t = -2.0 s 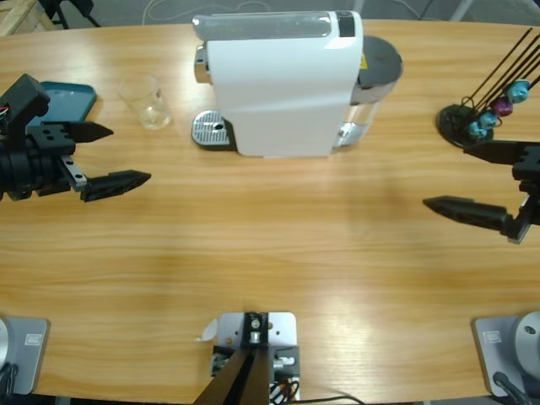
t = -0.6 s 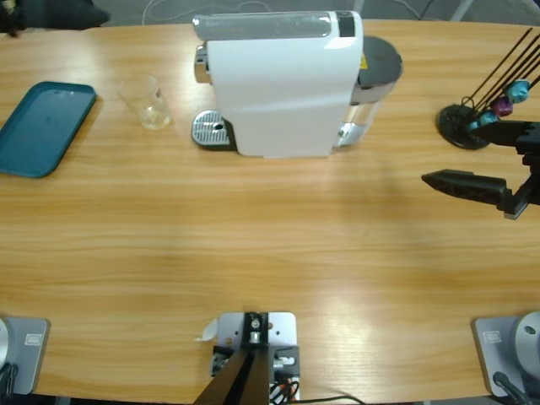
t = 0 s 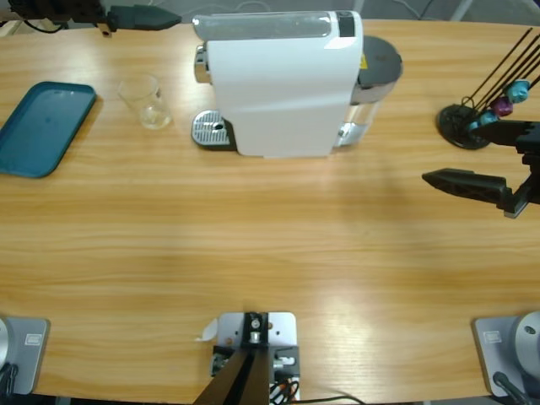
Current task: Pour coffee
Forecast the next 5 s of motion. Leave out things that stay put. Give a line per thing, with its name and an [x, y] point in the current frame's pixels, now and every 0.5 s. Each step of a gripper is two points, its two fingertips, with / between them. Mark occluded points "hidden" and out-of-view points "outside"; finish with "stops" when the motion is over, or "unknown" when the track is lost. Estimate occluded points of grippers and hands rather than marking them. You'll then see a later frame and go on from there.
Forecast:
silver coffee machine lever: [262, 26] [262, 26] [284, 20] [318, 10] [322, 8] stops
left gripper: [181, 19]/[175, 14] [192, 28]/[187, 23] [191, 19]/[186, 16] [185, 2]/[180, 2] outside [19, 27]/[13, 23] outside outside outside outside outside
right gripper: [422, 176]/[468, 132] [422, 176]/[468, 132] [422, 176]/[469, 132] [423, 175]/[469, 132] [431, 167]/[478, 128] [451, 147]/[499, 119] outside [502, 89]/[538, 78] [496, 90]/[531, 79] [495, 92]/[528, 80] [508, 96]/[524, 75]

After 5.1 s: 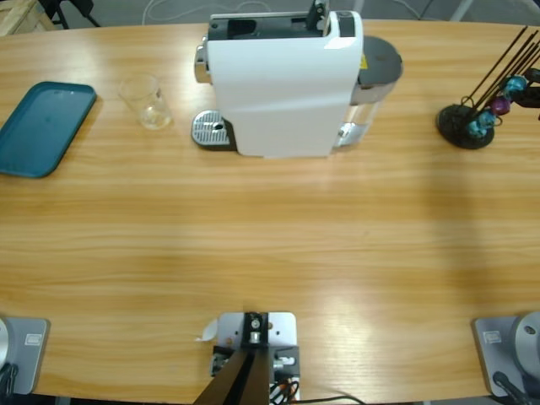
teal coffee capsule: [514, 87] [516, 89] hidden [517, 91] [517, 91] hidden [503, 85] [438, 112] [271, 60] [239, 16] [234, 12]
right gripper: [510, 96]/[523, 74] [501, 94]/[526, 78] [495, 94]/[526, 81] [503, 98]/[528, 80] [505, 97]/[522, 76] outside [499, 101]/[509, 80] [438, 126]/[443, 98] [279, 74]/[276, 48] [249, 27]/[246, 9] [244, 24]/[241, 5]

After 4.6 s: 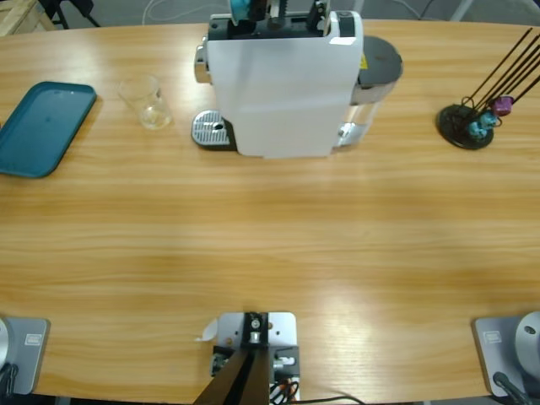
silver coffee machine lever: [322, 8] [322, 8] [322, 8] [322, 8] [322, 8] [322, 8] [322, 8] [322, 8] [321, 8] [317, 8] [310, 7]
teal coffee capsule: [240, 8] [233, 13] [227, 16] [230, 14] hidden hidden hidden hidden hidden hidden hidden
right gripper: [251, 19]/[247, 3] [242, 25]/[240, 5] [236, 29]/[234, 7] [240, 27]/[237, 6] [235, 37]/[238, 21] outside outside outside outside outside outside

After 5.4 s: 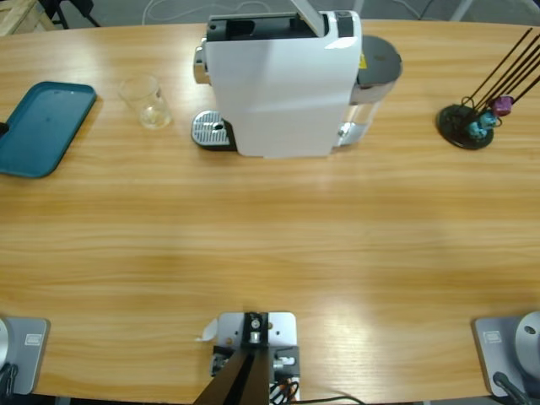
silver coffee machine lever: [302, 7] hidden hidden hidden hidden hidden hidden hidden [262, 26] stops
left gripper: [9, 127]/[4, 123] [9, 128]/[4, 124] [10, 129]/[5, 125] [10, 129]/[5, 125] [10, 129]/[5, 125] [10, 129]/[5, 125] [10, 129]/[5, 125] [12, 131]/[6, 127] [10, 131]/[5, 127] [10, 131]/[5, 127] [57, 104]/[22, 89]
right gripper: outside [229, 13]/[235, 4] [225, 23]/[230, 15] [226, 22]/[231, 14] [224, 23]/[229, 15] [222, 25]/[227, 16] [219, 30]/[224, 22] [219, 30]/[224, 22] outside [374, 42]/[391, 22] [386, 104]/[431, 60]

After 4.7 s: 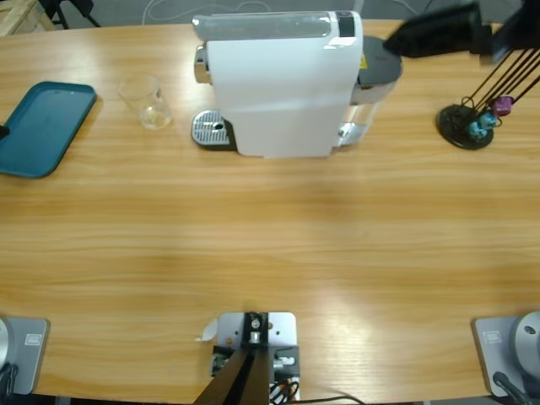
clear glass cup: [145, 100] [145, 100] [145, 100] [145, 100] [145, 100] [145, 100] [144, 100] [155, 103] [177, 101] [189, 102] [197, 107]
left gripper: [10, 131]/[5, 127] [81, 90]/[30, 71] [119, 92]/[74, 73] [152, 93]/[111, 75] [161, 91]/[120, 73] [165, 96]/[125, 78] [165, 99]/[128, 83] [176, 104]/[144, 86] [198, 105]/[167, 82] [211, 108]/[181, 82] [221, 116]/[190, 88]
right gripper: [383, 46]/[405, 24] [387, 133]/[445, 78] [391, 151]/[446, 99] [394, 167]/[447, 118] [395, 175]/[445, 127] [397, 175]/[446, 128] [398, 174]/[446, 127] stops

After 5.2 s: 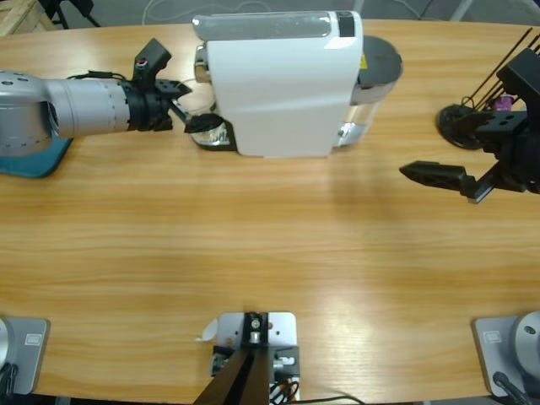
right gripper: [399, 170]/[449, 124] [402, 168]/[451, 125] [404, 166]/[453, 125] [411, 149]/[459, 112] [411, 76]/[442, 54] [391, 5]/[395, 2] [367, 9]/[370, 5] [350, 7]/[353, 5] [345, 1]/[348, 0] outside [341, 5]/[344, 2]

